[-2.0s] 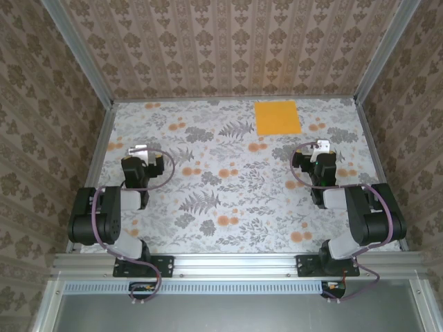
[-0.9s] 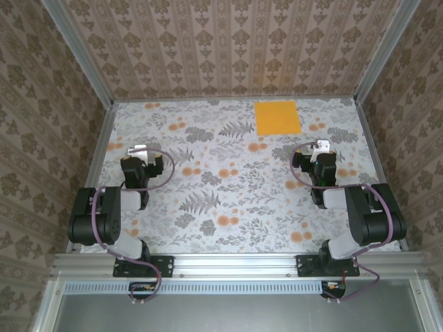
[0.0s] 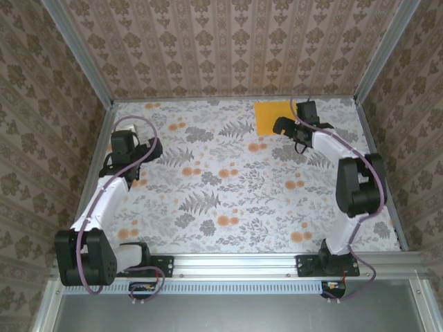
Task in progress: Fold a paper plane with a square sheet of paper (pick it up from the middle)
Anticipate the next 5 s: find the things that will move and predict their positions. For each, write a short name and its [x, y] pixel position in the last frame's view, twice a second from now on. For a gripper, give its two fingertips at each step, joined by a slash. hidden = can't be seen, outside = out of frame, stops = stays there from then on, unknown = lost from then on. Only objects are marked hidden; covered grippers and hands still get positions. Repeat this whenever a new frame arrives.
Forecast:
orange square paper sheet: [277, 118] [277, 118] [277, 118] [277, 137] [264, 174] [262, 180] [262, 180] [257, 181] [247, 183] [234, 185] [232, 182]
robot's left gripper: [130, 151]/[154, 143] [142, 156]/[164, 148] [146, 158]/[168, 151] [149, 162]/[170, 155] [156, 168]/[178, 161] [170, 176]/[191, 169] [173, 177]/[194, 170] [173, 177]/[194, 170] [179, 178]/[199, 171] [194, 179]/[209, 173] [205, 181]/[218, 176]
robot's right gripper: [278, 128]/[299, 136] [259, 125]/[278, 134] [257, 121]/[275, 130] [258, 149]/[278, 154] [245, 193]/[269, 194] [245, 184]/[267, 175] [249, 187]/[270, 178] [249, 187]/[269, 180] [248, 186]/[257, 185] [228, 185]/[234, 188] [231, 187]/[236, 191]

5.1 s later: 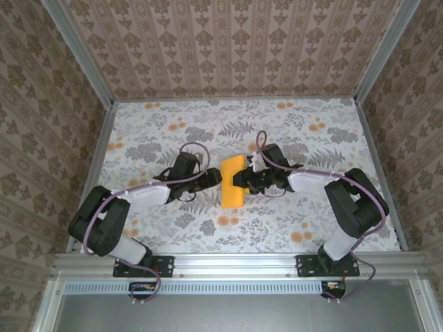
orange square paper sheet: [233, 182] [243, 189] [246, 188] [249, 187] stops
robot's left gripper: [205, 182]/[219, 177] [207, 183]/[220, 179] [207, 182]/[220, 177] [215, 179]/[228, 175] [231, 180]/[237, 179] [240, 180]/[241, 180] [243, 182]/[243, 181] [242, 182]/[243, 182] [242, 182]/[243, 182] [240, 182]/[242, 182] [237, 176]/[240, 175]
robot's right gripper: [231, 186]/[236, 189] [240, 192]/[250, 195] [243, 190]/[256, 192] [247, 189]/[260, 192] [248, 190]/[262, 192] [249, 191]/[262, 193] [250, 192]/[262, 193] [252, 191]/[266, 194] [255, 189]/[266, 193] stops

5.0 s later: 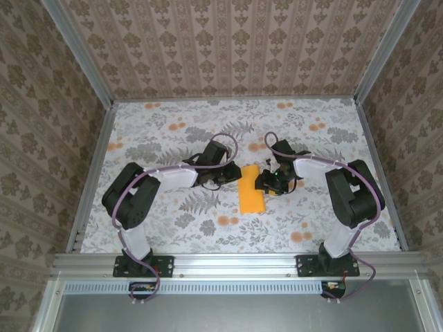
robot's left gripper: [237, 176]/[240, 175] [236, 176]/[238, 175] [229, 178]/[230, 178] [236, 178]/[237, 178] [242, 180]/[243, 180] [243, 184]/[243, 183] [243, 185]/[243, 185] stops
robot's right gripper: [256, 190]/[266, 193] [256, 191]/[266, 194] [257, 192]/[266, 194] [256, 192]/[267, 195] [257, 192]/[267, 195] [256, 192]/[267, 195] [256, 192]/[267, 195] [255, 191]/[266, 193] [252, 177]/[256, 178] [251, 187]/[251, 187] [251, 188]/[251, 188]

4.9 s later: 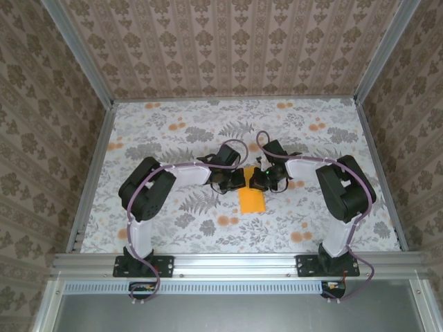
robot's right gripper: [250, 189]/[250, 189] [261, 190]/[261, 190] [254, 179]/[254, 179] [257, 179]/[257, 179] [257, 171]/[257, 171] [255, 173]/[255, 173] [264, 162]/[264, 162] [259, 192]/[259, 192] [264, 204]/[264, 204] [266, 208]/[266, 208] [262, 208]/[262, 208]

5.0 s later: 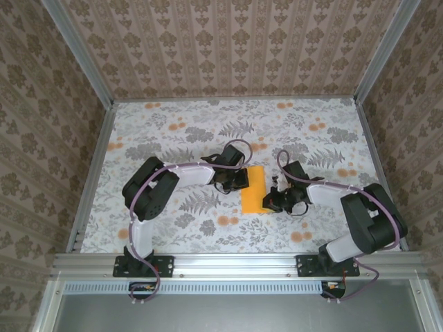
orange square paper sheet: [253, 190] [253, 190] [235, 183] [230, 178] [234, 181] [238, 184] [242, 187] stops
robot's left gripper: [244, 188]/[245, 188] [245, 187]/[245, 187] [208, 176]/[217, 173] [183, 188]/[196, 183] [192, 190]/[206, 185] [214, 192]/[226, 189] [236, 195]/[237, 195] [238, 199]/[238, 199] stops
robot's right gripper: [262, 208]/[262, 208] [262, 211]/[262, 211] [242, 205]/[242, 205] [225, 181]/[226, 182] [235, 170]/[236, 170] [245, 178]/[246, 179] [246, 180]/[247, 180] [245, 193]/[245, 193] [244, 195]/[244, 195] [245, 194]/[245, 194] [250, 191]/[250, 191]

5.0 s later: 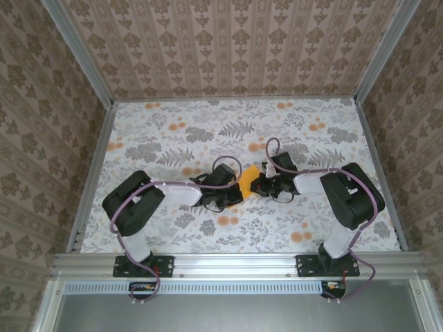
robot's left gripper: [240, 201]/[240, 201] [239, 201]/[240, 201] [239, 202]/[240, 202] [239, 202]/[239, 202] [236, 200]/[236, 200] [241, 198]/[242, 198] [242, 192]/[242, 192] [239, 194]/[239, 194] [220, 194]/[220, 194] [199, 186]/[200, 185] [171, 186]/[184, 178]
robot's right gripper: [250, 190]/[250, 190] [257, 183]/[257, 183] [264, 174]/[264, 174] [252, 185]/[252, 185] [250, 190]/[250, 190] [251, 192]/[251, 192] [251, 192]/[251, 192] [254, 193]/[254, 193] [254, 193]/[254, 193] [253, 188]/[253, 188] [231, 182]/[233, 182]

